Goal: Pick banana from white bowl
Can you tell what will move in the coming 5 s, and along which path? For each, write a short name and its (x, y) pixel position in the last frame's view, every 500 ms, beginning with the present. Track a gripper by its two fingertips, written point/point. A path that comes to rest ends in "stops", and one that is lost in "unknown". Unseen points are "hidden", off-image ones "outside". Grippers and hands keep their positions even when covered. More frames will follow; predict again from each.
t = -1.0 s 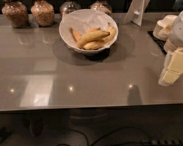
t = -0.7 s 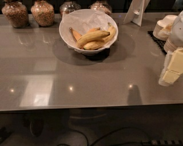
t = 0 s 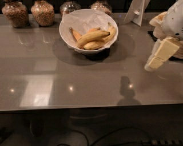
robot gripper: (148, 68)/(151, 23) (130, 52)/(134, 10) (122, 46)/(127, 5) (117, 44)/(123, 5) (106, 42)/(113, 5) (100, 40)/(104, 9) (93, 35)/(93, 18) (92, 35)/(90, 23) (92, 41)/(90, 23) (93, 42)/(91, 25) (95, 42)/(93, 26)

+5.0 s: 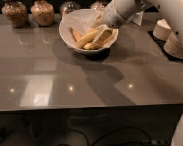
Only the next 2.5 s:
yellow banana: (91, 37) (91, 37) (91, 36) (92, 35) (95, 32) (98, 29)
orange-tinted banana: (78, 37) (78, 37) (78, 37) (79, 38) (80, 39) (80, 40)
robot gripper: (95, 42)/(93, 26) (95, 40)/(93, 28) (95, 38)/(94, 29) (96, 37)/(95, 28) (100, 33)/(101, 23) (104, 30)/(105, 20)

